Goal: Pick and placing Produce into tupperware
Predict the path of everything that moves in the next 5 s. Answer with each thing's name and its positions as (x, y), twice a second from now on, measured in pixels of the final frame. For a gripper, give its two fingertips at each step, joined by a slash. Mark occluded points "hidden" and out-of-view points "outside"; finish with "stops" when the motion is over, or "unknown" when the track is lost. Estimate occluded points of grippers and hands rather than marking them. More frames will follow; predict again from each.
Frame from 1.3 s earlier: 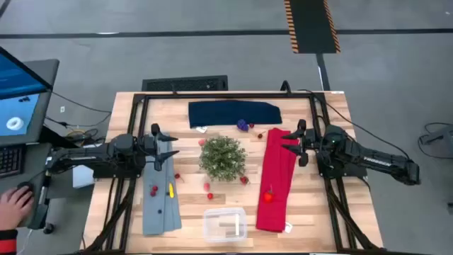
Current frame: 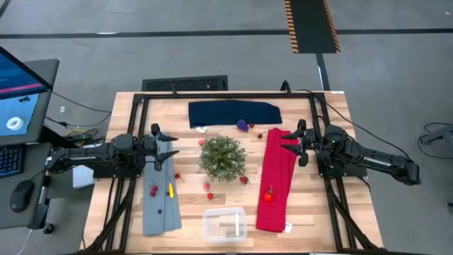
robot's left gripper: (179, 140)/(180, 151) (179, 140)/(180, 151) (179, 140)/(180, 151) (178, 138)/(179, 147) (176, 133)/(178, 140) stops
robot's right gripper: (281, 145)/(281, 137) (281, 145)/(281, 137) (281, 145)/(281, 137) (281, 144)/(281, 136) (289, 137)/(286, 132) (286, 143)/(283, 137) (277, 158)/(276, 152) (268, 172)/(272, 167) (268, 187)/(274, 184) (268, 190)/(275, 187) (269, 189)/(270, 189)

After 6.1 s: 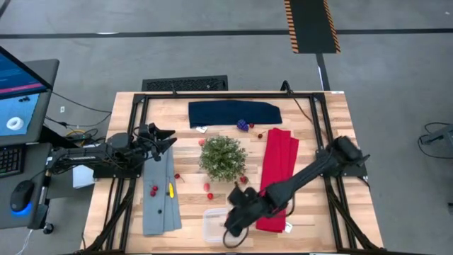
robot's left gripper: (175, 131)/(177, 138) (176, 133)/(177, 140) (176, 134)/(178, 142) (176, 133)/(177, 141) (177, 136)/(177, 143) (177, 143)/(176, 152) (178, 144)/(179, 153) (167, 159)/(171, 168) (161, 174)/(167, 181) (167, 187)/(174, 193) (167, 188)/(174, 194)
robot's right gripper: (229, 215)/(229, 214) (227, 220)/(228, 219) (230, 209)/(231, 205) (253, 183)/(255, 180) (260, 186)/(263, 183) (258, 202)/(259, 198) (259, 206)/(259, 202) (266, 216)/(265, 212) (265, 217)/(265, 212) (266, 217)/(265, 213) (267, 220)/(267, 216)

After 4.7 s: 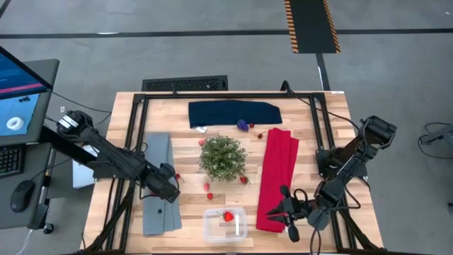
yellow chili pepper: hidden hidden hidden hidden hidden (184, 194) (197, 209) (197, 214) stops
robot's left gripper: (167, 188)/(174, 193) (167, 187)/(174, 193) (169, 188)/(172, 190) (171, 188)/(171, 189) (173, 189)/(173, 189) (183, 192)/(183, 192) (197, 205)/(197, 205) (193, 217)/(193, 219) (190, 216)/(193, 224) (191, 215)/(193, 221) (194, 214)/(195, 216)

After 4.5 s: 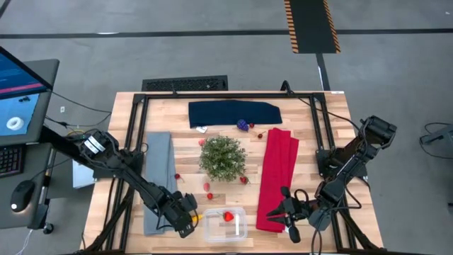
yellow chili pepper: (196, 218) (196, 216) (197, 213) (199, 211) (209, 215) (216, 226) stops
robot's left gripper: (191, 215)/(193, 221) (194, 214)/(195, 216) (191, 214)/(191, 214) (190, 211)/(190, 211) (203, 217)/(203, 217) (211, 224)/(211, 225) (209, 216)/(211, 226) (200, 216)/(199, 228) (184, 200)/(182, 211) (173, 170)/(172, 178) (170, 166)/(171, 174)

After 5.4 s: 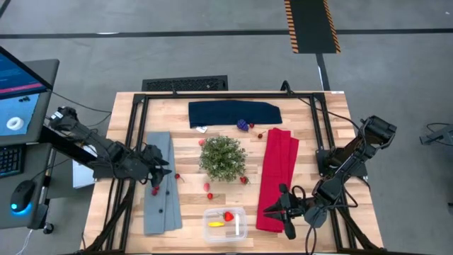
dark red cherry: (177, 176) (177, 176) (178, 176) (178, 176) (180, 178) (182, 181) (184, 183) (197, 197) (208, 200) (220, 217) (220, 217)
robot's left gripper: (169, 164)/(172, 171) (171, 167)/(174, 175) (176, 173)/(178, 181) (178, 172)/(180, 180) (178, 173)/(179, 177) (180, 176)/(180, 177) (184, 183)/(184, 183) (196, 196)/(196, 196) (208, 200)/(208, 200) (218, 217)/(218, 217) (219, 215)/(219, 221)

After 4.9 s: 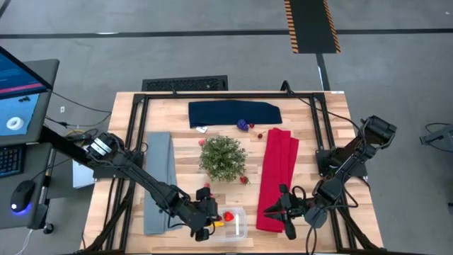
robot's left gripper: (218, 216)/(218, 220) (224, 216)/(224, 228) (224, 226)/(220, 238) (198, 213)/(190, 223) (180, 175)/(176, 186) (182, 172)/(178, 183) stops
robot's right gripper: (264, 216)/(264, 212) (261, 209)/(261, 205) (251, 196)/(252, 192) (251, 189)/(251, 185) (253, 174)/(255, 171) (252, 181)/(253, 178) (244, 184)/(245, 182) (246, 183)/(248, 180) (247, 179)/(248, 176) stops

